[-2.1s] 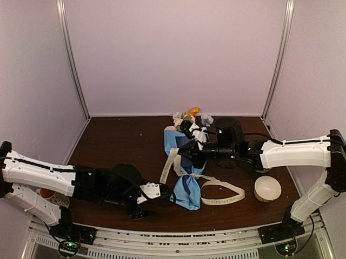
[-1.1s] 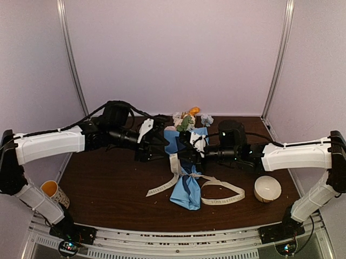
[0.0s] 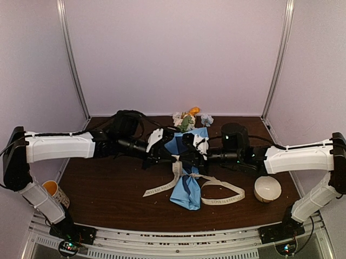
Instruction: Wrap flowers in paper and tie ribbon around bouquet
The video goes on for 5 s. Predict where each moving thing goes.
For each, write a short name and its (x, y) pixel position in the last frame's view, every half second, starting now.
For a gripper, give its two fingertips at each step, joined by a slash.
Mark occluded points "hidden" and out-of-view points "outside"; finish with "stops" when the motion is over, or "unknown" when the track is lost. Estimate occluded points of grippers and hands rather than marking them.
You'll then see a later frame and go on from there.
cream printed ribbon: (198, 184) (198, 183) (197, 184) (197, 185) (190, 172) (184, 159) (176, 163) (174, 176) stops
robot's left gripper: (176, 160)/(176, 161) (173, 159)/(173, 159) (173, 161)/(173, 161) (172, 162)/(172, 162) (172, 162)/(172, 162) (172, 168)/(172, 168) (169, 171)/(169, 172) (170, 172)/(170, 172) (173, 168)/(173, 168) (173, 168)/(173, 169) (172, 166)/(173, 169)
robot's right gripper: (177, 158)/(178, 156) (211, 157)/(220, 152) (209, 186)/(219, 181) (202, 201)/(210, 195) (212, 198)/(212, 198) (192, 105)/(192, 105) (131, 128)/(138, 126) (159, 135)/(169, 129) (176, 167)/(179, 160) (173, 167)/(175, 163) (174, 164)/(174, 164)

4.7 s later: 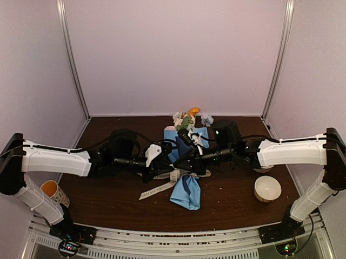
cream printed ribbon: (172, 177) (172, 177) (171, 177) (171, 178) (168, 176) (173, 176) (181, 179) (185, 179) (190, 179) stops
robot's left gripper: (173, 168)/(173, 168) (168, 159)/(172, 174) (147, 160)/(154, 167) (135, 171)/(145, 181) (141, 176)/(141, 176) (155, 186)/(155, 186) (199, 182)/(199, 182) (226, 190)/(226, 190) (230, 188)/(227, 197) (204, 174)/(200, 194) (174, 147)/(179, 158)
robot's right gripper: (174, 166)/(174, 165) (175, 163)/(175, 163) (176, 164)/(176, 164) (176, 164)/(176, 164) (175, 164)/(175, 164) (181, 152)/(181, 152) (183, 145)/(183, 145) (185, 146)/(185, 146) (186, 146)/(186, 146) (186, 145)/(186, 145) (183, 146)/(183, 146)

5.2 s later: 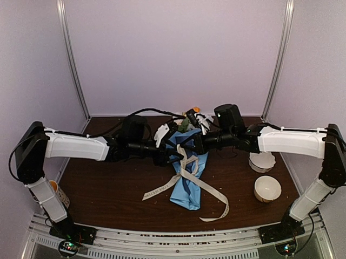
robot's left gripper: (178, 149)/(183, 158) (182, 154)/(182, 154) (182, 152)/(182, 152) (181, 153)/(181, 153) (180, 154)/(180, 154) (178, 156)/(178, 156) stops
robot's right gripper: (181, 145)/(181, 145) (181, 148)/(184, 146) (191, 173)/(197, 169) (186, 175)/(188, 173) (190, 176)/(190, 176) (199, 181)/(199, 181) (207, 182)/(207, 182) (192, 170)/(192, 170) (190, 175)/(192, 174) (186, 153)/(191, 151) (185, 166)/(190, 163)

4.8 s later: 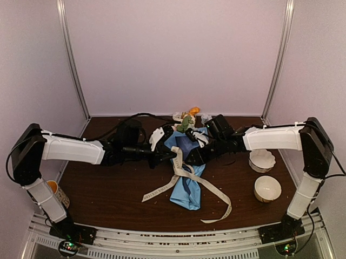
robot's left gripper: (176, 155)/(176, 155) (176, 155)/(176, 155) (174, 158)/(174, 158) (174, 161)/(174, 161) (160, 156)/(168, 166) (179, 147)/(182, 166) (182, 161)/(184, 174) (183, 161)/(185, 172) (184, 166)/(184, 166) (182, 169)/(182, 170) (182, 168)/(182, 168)
robot's right gripper: (185, 162)/(190, 160) (186, 168)/(188, 167) (191, 167)/(191, 167) (190, 168)/(190, 168) (189, 167)/(189, 167) (189, 167)/(189, 167) (189, 166)/(189, 166) (188, 165)/(188, 165) (187, 165)/(188, 165) (190, 156)/(192, 155) (188, 163)/(189, 163)

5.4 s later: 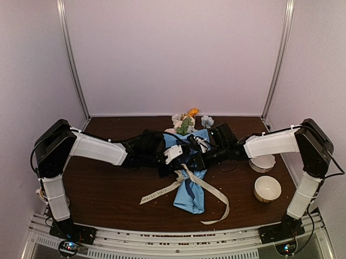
robot's left gripper: (182, 168)/(182, 168) (182, 168)/(182, 168) (182, 168)/(182, 168) (172, 160)/(174, 172) (167, 156)/(169, 171) (173, 151)/(173, 166) (176, 165)/(176, 165) (172, 170)/(172, 170) (166, 172)/(166, 172) (158, 181)/(158, 181) (155, 181)/(155, 181)
robot's right gripper: (185, 168)/(186, 167) (183, 168)/(185, 167) (184, 171)/(184, 170) (185, 166)/(185, 166) (185, 167)/(186, 167) (185, 168)/(186, 167) (186, 168)/(186, 168) (193, 167)/(193, 167) (203, 168)/(203, 168) (217, 181)/(217, 181) (224, 186)/(224, 186)

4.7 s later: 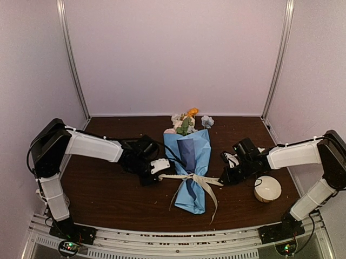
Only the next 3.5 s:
robot's left gripper: (157, 181)/(157, 181) (153, 181)/(154, 181) (151, 179)/(151, 179) (151, 178)/(151, 178) (151, 182)/(151, 182) (148, 180)/(152, 189) (142, 155)/(151, 168) (89, 130)/(108, 134)
robot's right gripper: (220, 182)/(220, 182) (225, 186)/(225, 186) (226, 185)/(226, 185) (225, 181)/(225, 181) (226, 184)/(226, 184) (224, 183)/(229, 183) (227, 149)/(241, 148) (260, 128)/(276, 134)

